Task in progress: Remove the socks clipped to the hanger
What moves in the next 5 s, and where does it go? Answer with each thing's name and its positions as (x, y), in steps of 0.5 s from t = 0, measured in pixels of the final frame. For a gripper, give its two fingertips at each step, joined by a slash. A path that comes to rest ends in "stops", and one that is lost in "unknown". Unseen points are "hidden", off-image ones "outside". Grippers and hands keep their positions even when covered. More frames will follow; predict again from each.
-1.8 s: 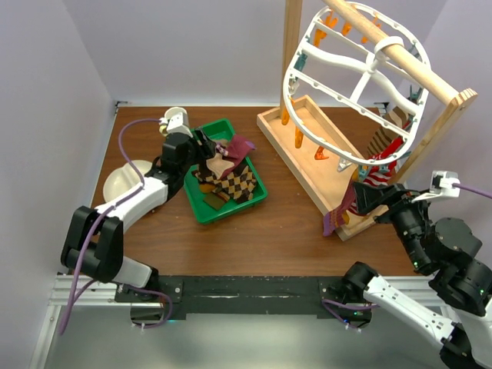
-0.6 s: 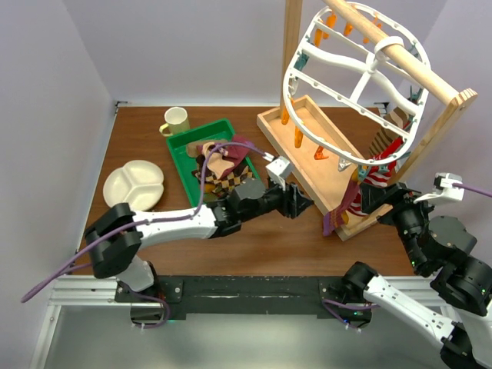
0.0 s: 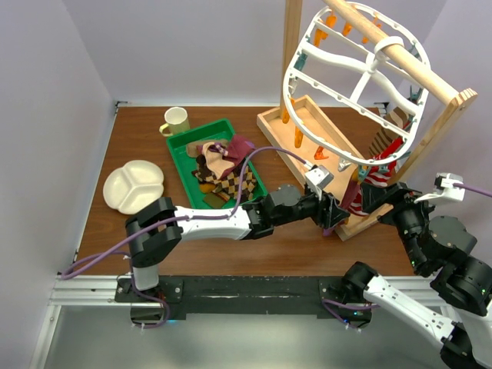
maroon and purple sock: (344, 204) (347, 204) (328, 194) (309, 182) (288, 160) (287, 167) (288, 175) (288, 182) stops
red and white striped sock: (369, 188) (371, 188) (365, 191) (355, 191) (328, 181) (335, 188) (344, 195) (350, 201) (343, 200) (351, 193) (358, 190)
white round clip hanger: (357, 84) (357, 85) (356, 86) (356, 84) (357, 70) (363, 75) (369, 80) (374, 84) (374, 87) (380, 84) (382, 81)
robot's left gripper: (340, 203)/(350, 213) (352, 207)/(352, 207) (341, 196)/(341, 196) (308, 177)/(308, 177) (286, 157)/(286, 157) (283, 158)/(283, 158) (284, 171)/(284, 171) (283, 178)/(283, 178) stops
robot's right gripper: (364, 181)/(389, 187) (365, 181)/(390, 187) (356, 177)/(382, 181) (315, 163)/(342, 164) (291, 151)/(319, 150) (307, 156)/(333, 155) (303, 181)/(326, 178) (303, 180)/(326, 176) (308, 175)/(331, 168) (286, 193)/(307, 185) (286, 196)/(308, 190)

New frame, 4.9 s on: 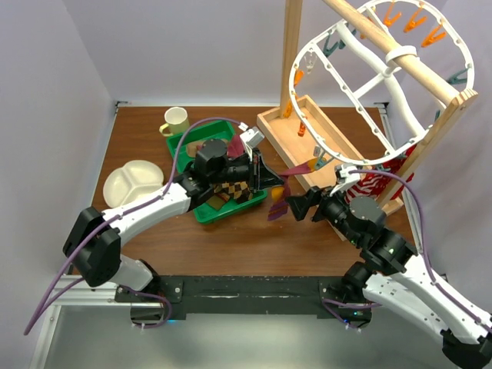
maroon and purple sock: (289, 184) (289, 185) (289, 186) (292, 189) (292, 199) stops
red and white striped sock: (358, 190) (354, 194) (350, 196) (349, 197) (350, 196) (349, 194) (347, 192) stops
white round clip hanger: (382, 81) (381, 85) (381, 88) (377, 90) (378, 89) (379, 87) (380, 85) (380, 85) (380, 85) (381, 84) (383, 80)
robot's left gripper: (284, 181)/(284, 181) (285, 182)/(285, 182) (287, 182)/(287, 182) (290, 184)/(290, 184) (290, 179)/(292, 182) (306, 156)/(309, 161) (314, 155)/(318, 161) (316, 158)/(322, 166) (321, 154)/(327, 164) (323, 151)/(329, 159) (324, 151)/(327, 155)
robot's right gripper: (286, 196)/(308, 190) (285, 196)/(306, 187) (279, 197)/(300, 188) (281, 191)/(290, 188) (285, 195)/(285, 195) stops

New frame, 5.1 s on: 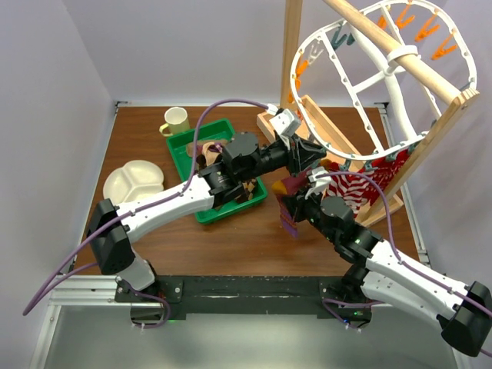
maroon and purple sock: (293, 195) (289, 205) (288, 210) (287, 210) (289, 203) (286, 202) (284, 201) (276, 192) (259, 178) (246, 171) (233, 164)
red and white striped sock: (343, 190) (343, 189) (352, 198) (357, 196) stops
white round clip hanger: (384, 79) (387, 83) (371, 94) (373, 92) (360, 98) (359, 99) (360, 98) (361, 98) stops
robot's left gripper: (324, 151)/(326, 153) (323, 149)/(326, 153) (313, 156)/(322, 169) (301, 158)/(310, 171) (293, 157)/(303, 169) (275, 166)/(287, 177) (270, 172)/(281, 183) (278, 180)/(278, 180) (253, 141)/(253, 141) (214, 162)/(214, 162) (204, 169)/(206, 168)
robot's right gripper: (283, 197)/(283, 197) (284, 197)/(284, 197) (285, 197)/(285, 197) (281, 197)/(281, 197) (284, 187)/(284, 187) (279, 189)/(279, 189) (279, 189)/(279, 189) (277, 191)/(280, 189) (272, 193)/(288, 185) stops

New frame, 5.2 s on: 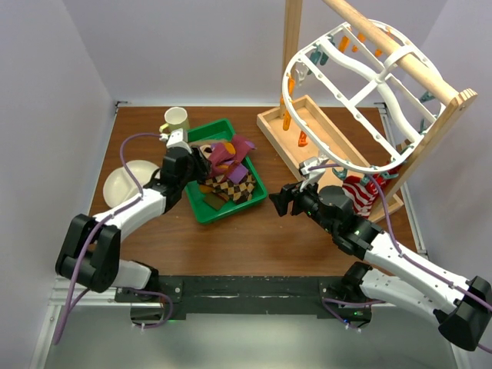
red and white striped sock: (357, 197) (357, 197) (357, 196) (357, 196) (357, 196) (356, 195) (354, 193) (353, 191) (346, 187) (333, 179) (316, 173)
white round clip hanger: (364, 96) (365, 96) (366, 95) (366, 95) (366, 95) (366, 95) (369, 92) (377, 90) (378, 89) (372, 89) (365, 87)
robot's left gripper: (197, 165)/(209, 162) (202, 149)/(218, 147) (255, 139)/(269, 149) (288, 140)/(300, 156) (301, 132)/(312, 150) (308, 134)/(312, 139) (310, 127)/(313, 133) (310, 120)/(314, 125) (304, 115)/(309, 119) (286, 91)/(291, 95) (280, 73)/(286, 76)
robot's right gripper: (270, 195)/(287, 186) (270, 195)/(287, 186) (269, 195)/(287, 186) (269, 195)/(287, 186) (269, 195)/(287, 186) (268, 196)/(285, 186) (267, 197)/(284, 187) (271, 197)/(290, 188) (272, 192)/(290, 183) (266, 190)/(284, 179) (258, 199)/(274, 185)

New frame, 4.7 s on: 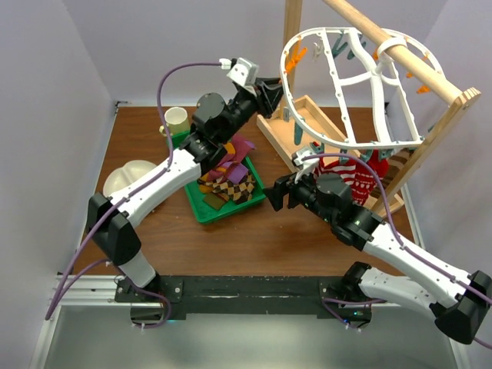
red and white striped sock: (327, 175) (309, 171) (299, 170) (296, 169) (298, 167) (294, 169) (288, 171) (286, 170) (285, 167) stops
robot's left gripper: (282, 80)/(287, 83) (281, 70)/(286, 73) (279, 66)/(284, 69) (279, 65)/(284, 68) (279, 65)/(284, 68) (279, 65)/(284, 68) (277, 77)/(284, 81) (270, 90)/(283, 100) (257, 136)/(269, 148) (258, 170)/(267, 185) (271, 173)/(279, 189)
robot's right gripper: (264, 190)/(282, 178) (256, 204)/(271, 189) (278, 193)/(297, 181) (284, 176)/(304, 174) (291, 169)/(301, 169) (293, 171)/(293, 171) (279, 175)/(279, 175) stops

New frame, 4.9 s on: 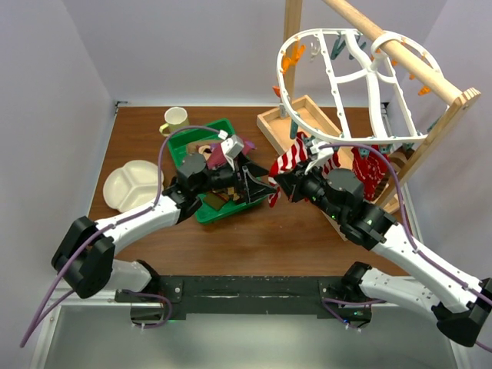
red and white striped sock: (286, 165) (286, 163) (285, 161) (285, 161) (286, 168) (286, 173) (286, 174) (286, 174) (286, 173) (285, 175) (264, 165)
white round clip hanger: (361, 87) (366, 83) (372, 79) (376, 77) (373, 81) stops
robot's left gripper: (269, 173)/(276, 189) (279, 177)/(279, 177) (273, 170)/(273, 170) (271, 170)/(271, 170) (275, 176)/(275, 176) (275, 186)/(275, 186) (275, 187)/(275, 187) (275, 187)/(275, 187) (275, 187)/(275, 187) (274, 188)/(274, 188) (265, 183)/(265, 183)
robot's right gripper: (276, 175)/(276, 175) (276, 175)/(277, 174) (281, 184)/(296, 177) (294, 178)/(312, 172) (296, 166)/(316, 162) (300, 162)/(322, 159) (297, 157)/(320, 154) (305, 147)/(326, 145) (303, 142)/(321, 141) (312, 141)/(314, 141) (311, 141)/(315, 140)

